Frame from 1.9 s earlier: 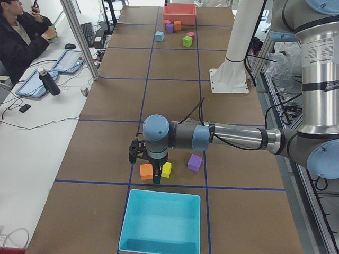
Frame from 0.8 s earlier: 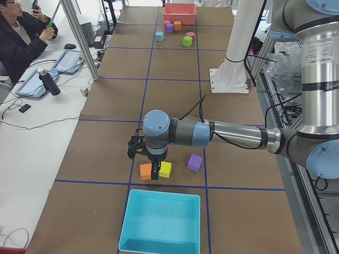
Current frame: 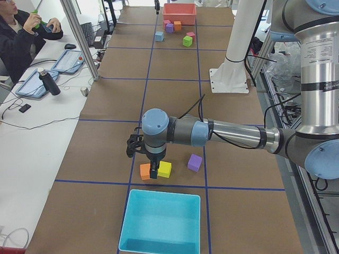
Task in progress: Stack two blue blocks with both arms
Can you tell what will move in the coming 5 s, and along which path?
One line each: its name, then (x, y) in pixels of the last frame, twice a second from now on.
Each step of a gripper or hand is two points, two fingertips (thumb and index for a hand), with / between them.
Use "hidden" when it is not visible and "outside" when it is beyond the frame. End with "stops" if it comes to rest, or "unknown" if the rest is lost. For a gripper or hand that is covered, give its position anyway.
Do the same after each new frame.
light blue block: (159, 36) (159, 36) (159, 36) (160, 36) (161, 36) (162, 36) (158, 42) (153, 49) (158, 63) (161, 68) (165, 73)
black phone: (49, 28) (53, 20) (50, 7) (47, 6) (44, 6) (41, 6) (40, 6) stops
green-handled grabber stick: (39, 7) (38, 9) (44, 21) (45, 24) (45, 26) (44, 27) (44, 32) (45, 38) stops
person's left-side hand: (37, 14)/(41, 19) (35, 16)/(41, 24) (40, 28)/(45, 33) (42, 33)/(47, 37) (44, 36)/(48, 40) (45, 40)/(50, 42) (47, 43)/(52, 45) (50, 47)/(55, 49) stops
person's right-side hand: (48, 25)/(53, 30) (53, 21)/(55, 17) (47, 8)/(52, 7) (43, 7)/(48, 5) (41, 8)/(44, 5) (38, 10)/(41, 5) (37, 11)/(39, 6) (35, 12)/(38, 7) stops
robot's right gripper: (158, 21)/(158, 16) (158, 32)/(159, 26) (159, 37)/(160, 32) (160, 40)/(162, 35) (162, 43)/(163, 37) (163, 43)/(163, 38) (157, 46)/(156, 42) (153, 55)/(153, 51) (157, 72)/(159, 67) (165, 81)/(166, 76) (166, 82)/(168, 77)

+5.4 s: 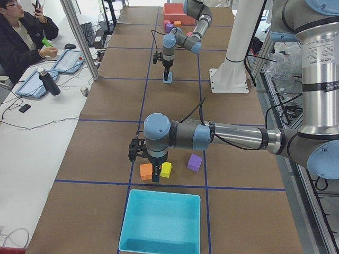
light blue block: hidden hidden (157, 126) (157, 126) (157, 126) (157, 126) (157, 126) (157, 126) (157, 126) (157, 126) (157, 117)
black phone: (37, 6) (33, 6) (29, 5) (32, 6) (34, 7) stops
person's right-side hand: (34, 12)/(36, 7) (30, 11)/(33, 7) (26, 10)/(30, 6) (29, 12)/(32, 8) (31, 13)/(34, 9) stops
robot's left gripper: (157, 179)/(159, 160) (155, 178)/(158, 159) (131, 159)/(138, 141) (117, 140)/(126, 124) (130, 126)/(133, 111) (142, 125)/(142, 113) (151, 128)/(151, 116) (153, 130)/(153, 118) (157, 132)/(156, 121) (160, 133)/(159, 122) (160, 130)/(160, 122)
robot's right gripper: (166, 82)/(167, 74) (154, 63)/(156, 56) (141, 35)/(142, 29) (144, 18)/(143, 13) (154, 14)/(153, 9) (160, 14)/(159, 8) stops

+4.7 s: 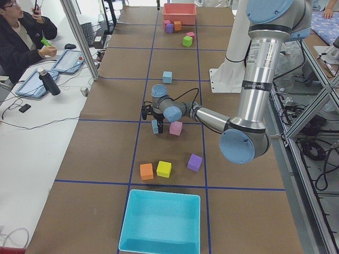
light blue block: (157, 126) (157, 109) (156, 91) (157, 77) (161, 71) (164, 70) (166, 70) stops
robot's left gripper: (160, 133)/(160, 123) (160, 124)/(159, 117) (156, 98)/(157, 92) (160, 80)/(161, 74) (163, 75)/(165, 69) (165, 75)/(167, 70) (168, 76)/(170, 71) (168, 76)/(171, 70) (168, 70)/(172, 62) (157, 65)/(161, 56) (134, 97)/(142, 87)

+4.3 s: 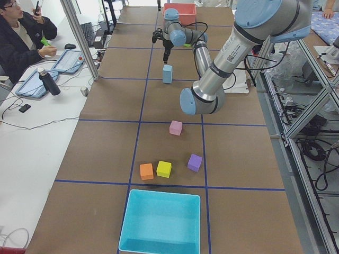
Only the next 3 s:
robot's left gripper: (163, 63)/(166, 54) (141, 82)/(148, 73) (126, 134)/(135, 121) (130, 183)/(137, 164) (142, 193)/(147, 172) (142, 189)/(148, 169) (144, 188)/(150, 168)
robot's right gripper: (161, 15)/(161, 9) (162, 15)/(161, 10) (163, 13)/(163, 8) (168, 9)/(168, 4) stops

